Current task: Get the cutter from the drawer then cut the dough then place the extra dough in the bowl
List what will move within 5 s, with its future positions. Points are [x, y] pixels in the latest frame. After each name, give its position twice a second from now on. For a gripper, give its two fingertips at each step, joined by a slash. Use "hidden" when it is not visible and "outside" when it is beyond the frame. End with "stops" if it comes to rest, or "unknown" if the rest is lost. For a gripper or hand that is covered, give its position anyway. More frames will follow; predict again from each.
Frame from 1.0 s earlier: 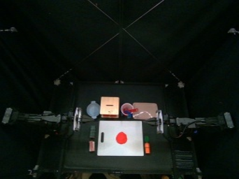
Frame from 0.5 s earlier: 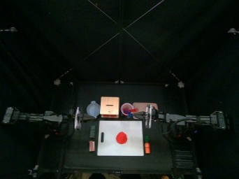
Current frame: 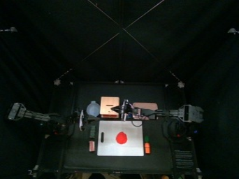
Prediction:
left gripper: [100, 119]/[100, 120] [103, 122]/[103, 122] [106, 122]/[106, 123] [106, 120]/[107, 121] [107, 118]/[108, 120] [108, 117]/[109, 119] [108, 116]/[111, 118] [109, 115]/[112, 118] [108, 116]/[111, 117] [109, 117]/[110, 117] [109, 120]/[110, 121]
right gripper: [111, 108]/[111, 109] [105, 106]/[105, 107] [104, 105]/[104, 106] [104, 106]/[104, 107] [104, 106]/[104, 107] [104, 107]/[104, 107] [104, 107]/[104, 108] [104, 107]/[104, 108] stops

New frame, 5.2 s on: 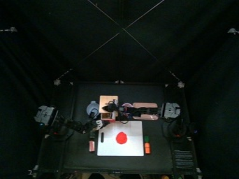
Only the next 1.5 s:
wooden drawer with red front: [109, 115] [109, 117] [108, 118] [108, 120]
left gripper: [109, 122]/[110, 123] [109, 124]/[110, 125] [108, 126]/[110, 127] [108, 127]/[109, 128]

